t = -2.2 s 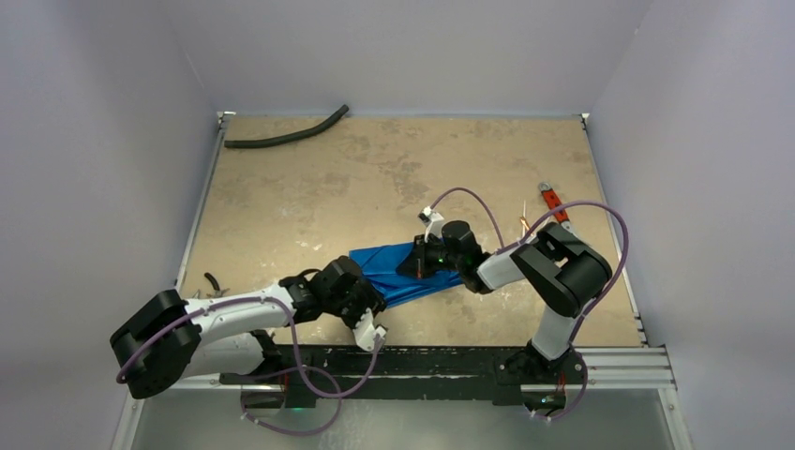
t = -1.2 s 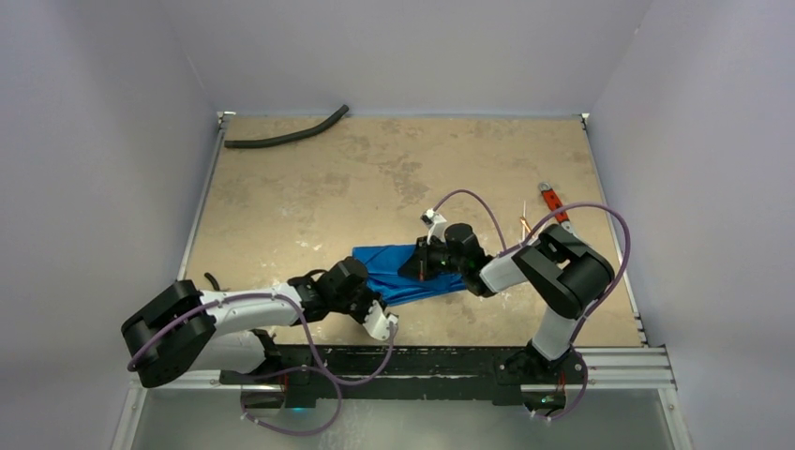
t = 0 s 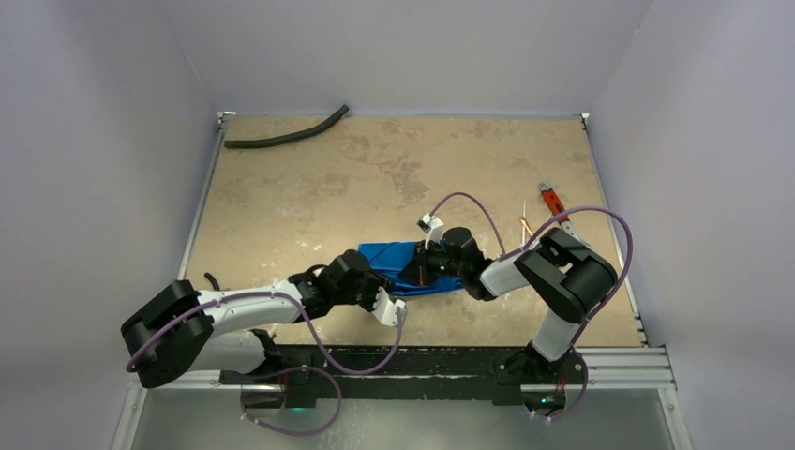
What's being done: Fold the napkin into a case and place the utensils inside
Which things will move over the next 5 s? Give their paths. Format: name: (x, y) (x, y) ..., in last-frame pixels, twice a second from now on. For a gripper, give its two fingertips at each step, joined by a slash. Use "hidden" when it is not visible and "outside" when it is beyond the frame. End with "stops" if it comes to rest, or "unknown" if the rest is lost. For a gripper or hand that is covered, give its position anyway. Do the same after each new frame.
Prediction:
left gripper: (388, 292)/(394, 285) (390, 291)/(395, 283) (393, 286)/(395, 277) (394, 280)/(395, 271) (394, 278)/(395, 269) (393, 276)/(395, 268) (392, 274)/(393, 265) (390, 271)/(390, 262) (382, 265)/(379, 249) (379, 257)/(375, 242) (379, 253)/(375, 243)
right gripper: (397, 273)/(400, 278) (397, 273)/(400, 278) (401, 270)/(406, 281) (408, 269)/(404, 296) (402, 277)/(398, 302) (393, 279)/(389, 296) (387, 277)/(384, 289) stops

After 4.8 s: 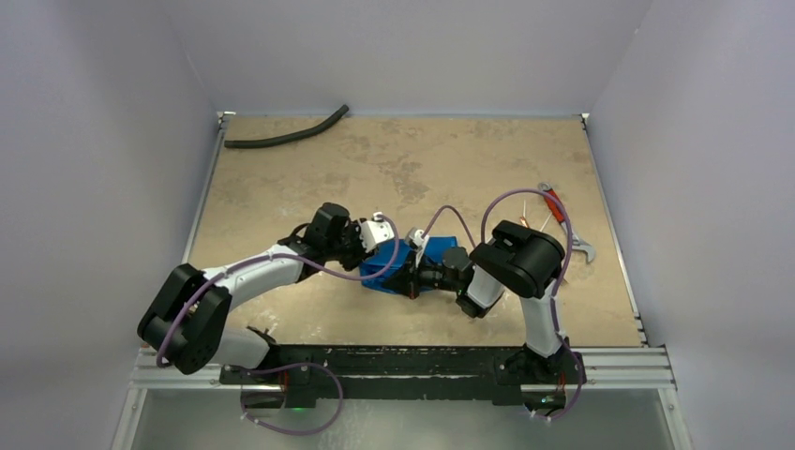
right gripper: (384, 281)/(384, 287) (383, 281)/(384, 287) (383, 276)/(383, 282) (379, 270)/(379, 276) (378, 268)/(378, 274) (379, 267)/(379, 274) (379, 267)/(379, 273) (379, 267)/(379, 273) (378, 265)/(379, 271) stops

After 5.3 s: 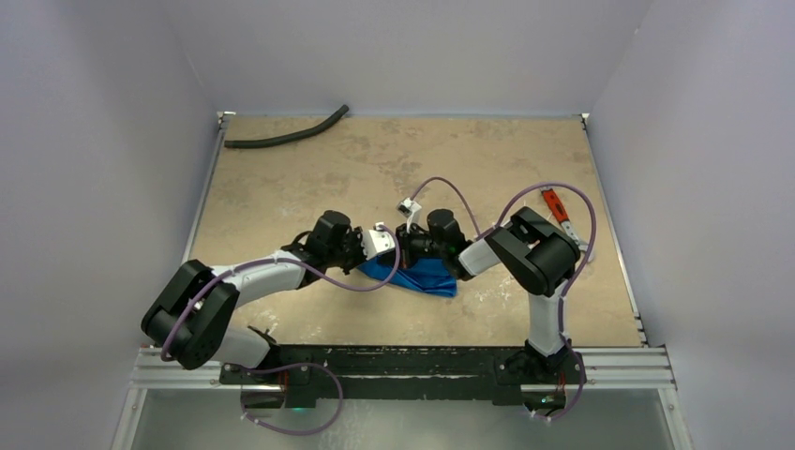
blue cloth napkin: (410, 270) (409, 268) (409, 267) (408, 266) (407, 267) (406, 270) (404, 269) (398, 268) (391, 267) (388, 267) (386, 272)
left gripper: (383, 256)/(379, 246) (383, 253)/(379, 243) (384, 254)/(381, 244) (385, 259)/(383, 249) (383, 263)/(383, 254) (380, 267)/(382, 259) (381, 267)/(382, 259) (377, 267)/(379, 259) (371, 267)/(373, 259) stops
right gripper: (378, 259)/(380, 264) (378, 256)/(380, 261) (380, 252)/(383, 257) (381, 249)/(385, 255) (380, 249)/(384, 255) (380, 252)/(385, 259) (390, 259)/(396, 272) (394, 272)/(401, 286) (387, 276)/(394, 290) (382, 277)/(389, 291) (373, 282)/(372, 293)

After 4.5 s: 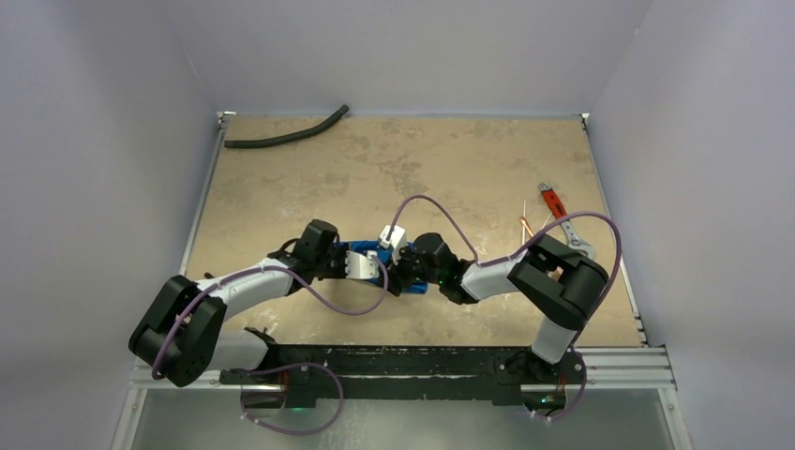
blue cloth napkin: (388, 267) (386, 272) (388, 273) (386, 276) (388, 276) (386, 273) (383, 272) (382, 272) (379, 273) (378, 280) (381, 283)
left gripper: (368, 267)/(369, 259) (368, 267)/(369, 259) (368, 269)/(369, 260) (368, 269)/(369, 260) (365, 272)/(368, 263) (364, 274)/(366, 265) (364, 275)/(366, 266) (363, 275)/(365, 266) (368, 274)/(371, 260) (382, 278)/(387, 254) (384, 279)/(389, 263)
right gripper: (381, 277)/(389, 291) (373, 282)/(372, 293) (370, 281)/(370, 288) (371, 276)/(373, 283) (377, 273)/(381, 279) (380, 272)/(385, 277) (377, 268)/(382, 273) (376, 268)/(381, 273) (377, 264)/(382, 269) (382, 264)/(387, 269) (385, 267)/(390, 272)

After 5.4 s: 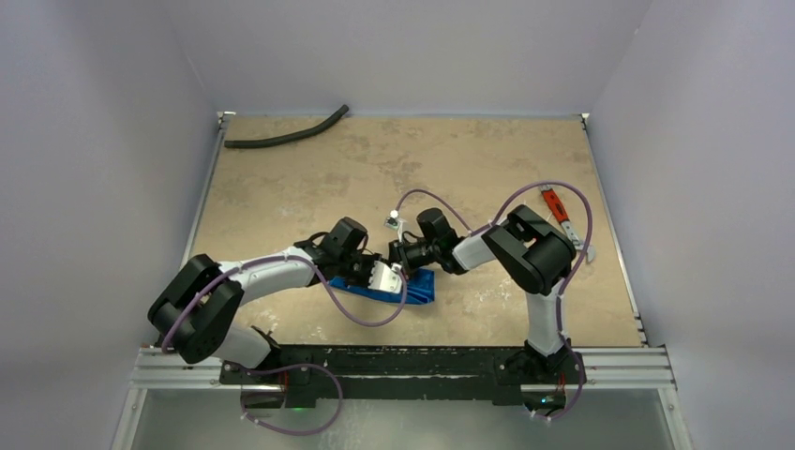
right gripper: (388, 270)/(393, 275) (391, 270)/(396, 274) (393, 266)/(400, 270) (406, 268)/(411, 271) (410, 274)/(415, 278) (406, 269)/(412, 274) (403, 275)/(411, 283) (400, 281)/(410, 292) (399, 285)/(408, 294) (396, 291)/(406, 298) (393, 295)/(404, 302)

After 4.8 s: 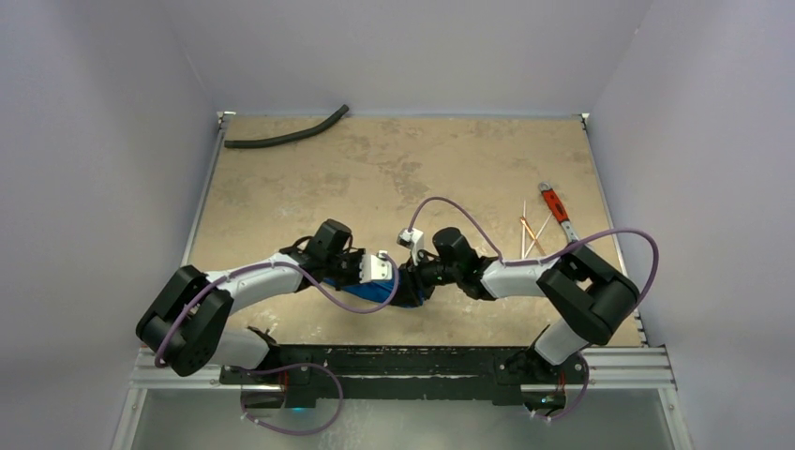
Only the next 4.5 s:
left gripper: (381, 276)/(383, 266) (381, 276)/(383, 266) (385, 265)/(385, 253) (387, 268)/(388, 257) (387, 273)/(390, 263) (388, 284)/(393, 275) (388, 288)/(393, 279) (394, 262)/(396, 251) (379, 279)/(384, 269) (375, 289)/(381, 279)

